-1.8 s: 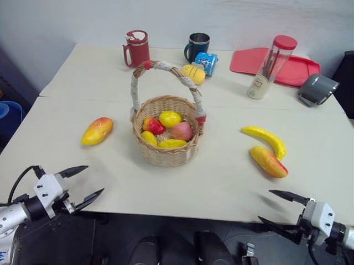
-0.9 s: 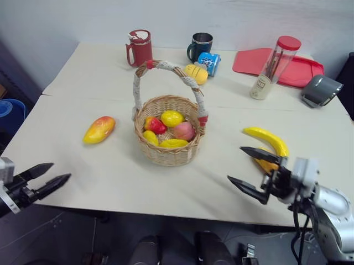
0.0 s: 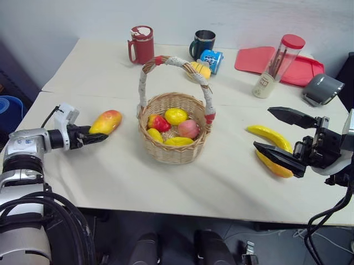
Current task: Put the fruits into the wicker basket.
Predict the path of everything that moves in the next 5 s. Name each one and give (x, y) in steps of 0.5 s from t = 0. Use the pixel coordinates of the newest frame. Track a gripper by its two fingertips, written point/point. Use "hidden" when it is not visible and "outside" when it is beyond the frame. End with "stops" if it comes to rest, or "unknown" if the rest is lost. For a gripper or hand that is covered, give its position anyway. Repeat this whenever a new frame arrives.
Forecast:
yellow-orange mango: (106, 123) (105, 124) (89, 106) (90, 103) (66, 108) (50, 111) (58, 107) (57, 107) (57, 107) (55, 107) (56, 94)
left gripper: (96, 127)/(108, 135) (103, 128)/(107, 132) (91, 130)/(97, 137) (13, 177)/(38, 177) (49, 117)/(64, 112) (53, 100)/(62, 94) (44, 107)/(50, 112) (46, 108)/(55, 111) (48, 109)/(60, 110) (48, 111)/(61, 110) (49, 101)/(61, 100)
right gripper: (268, 109)/(253, 142) (285, 115)/(272, 150) (280, 130)/(269, 160) (257, 131)/(245, 163) (242, 119)/(231, 151) (236, 111)/(223, 142) (238, 114)/(223, 144) (240, 115)/(225, 144) (243, 117)/(226, 145) (243, 115)/(226, 143) (244, 114)/(228, 143)

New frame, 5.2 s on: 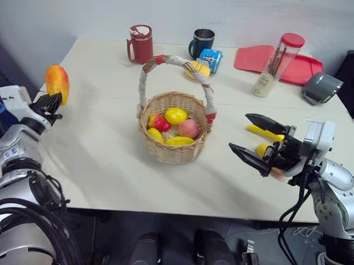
yellow-orange mango: (58, 84) (125, 124) (175, 112) (170, 125) (169, 125) (166, 126) (166, 126) (163, 125) (161, 124) (164, 125) (164, 125)
yellow-red mango: (274, 160) (282, 163) (279, 160) (279, 161) (278, 160) (275, 159) (251, 152) (194, 133) (161, 131) (165, 135) (165, 135)
wicker basket: (174, 121) (182, 120) (177, 120) (179, 120) (177, 121) (173, 121) (173, 121) (170, 120) (167, 120) (170, 120) (170, 121)
left gripper: (50, 94)/(61, 93) (105, 123)/(108, 136) (159, 110)/(165, 120) (128, 103)/(133, 128) (121, 146)/(124, 177) (135, 141)/(138, 175) (135, 146)/(140, 178) (120, 150)/(128, 178) (112, 147)/(124, 174) (131, 132)/(139, 161) (148, 123)/(152, 153)
right gripper: (245, 115)/(229, 144) (269, 110)/(248, 144) (274, 114)/(249, 144) (287, 134)/(262, 162) (318, 185)/(294, 204) (297, 158)/(278, 173) (254, 145)/(241, 157) (200, 128)/(185, 139) (165, 114)/(149, 129) (235, 138)/(223, 158) (329, 164)/(302, 172)

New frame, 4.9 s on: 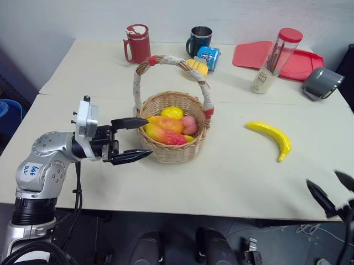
yellow-orange mango: (164, 125) (162, 126) (161, 126) (159, 125) (157, 125) (156, 125) (158, 127) (165, 127) (179, 128) (194, 129) (230, 114)
yellow-red mango: (165, 135) (163, 136) (162, 136) (161, 136) (159, 135) (159, 135) (162, 136) (172, 137) (186, 139) (201, 140) (230, 122)
yellow banana: (274, 135) (271, 134) (252, 130) (209, 122) (165, 114) (149, 106) (164, 113) (177, 116) (193, 117) (209, 119) (245, 108)
wicker basket: (171, 120) (168, 121) (168, 121) (166, 121) (164, 120) (162, 120) (163, 121) (172, 121) (189, 122) (207, 123) (245, 109)
left gripper: (149, 121)/(153, 151) (144, 128)/(150, 159) (134, 132)/(143, 161) (120, 134)/(133, 160) (107, 137)/(122, 160) (104, 135)/(121, 159) (106, 131)/(123, 155) (108, 128)/(126, 153) (111, 126)/(128, 152) (115, 125)/(131, 151) (117, 129)/(133, 153)
right gripper: (335, 171)/(306, 179) (305, 135)/(282, 144) (265, 121)/(247, 130) (220, 115)/(203, 124) (175, 109)/(160, 119) (154, 102)/(142, 114) (157, 106)/(146, 129) (180, 114)/(175, 141) (202, 112)/(198, 131) (224, 111)/(222, 120) (270, 105)/(264, 113)

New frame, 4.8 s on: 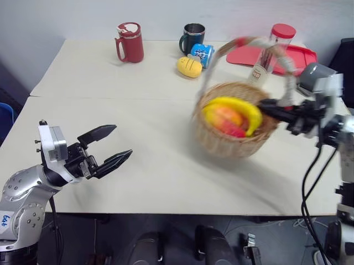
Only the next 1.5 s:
yellow-orange mango: (224, 116) (240, 112) (256, 108) (265, 105)
yellow-red mango: (225, 124) (238, 118) (252, 113) (260, 110)
yellow banana: (240, 109) (254, 107) (269, 104) (278, 103)
wicker basket: (239, 110) (253, 108) (268, 106) (277, 104)
left gripper: (117, 126)/(133, 150) (118, 134)/(133, 157) (120, 142)/(134, 164) (121, 147)/(134, 168)
right gripper: (260, 101)/(257, 107) (285, 111)/(275, 123) (311, 121)/(293, 140) (326, 126)/(304, 150)

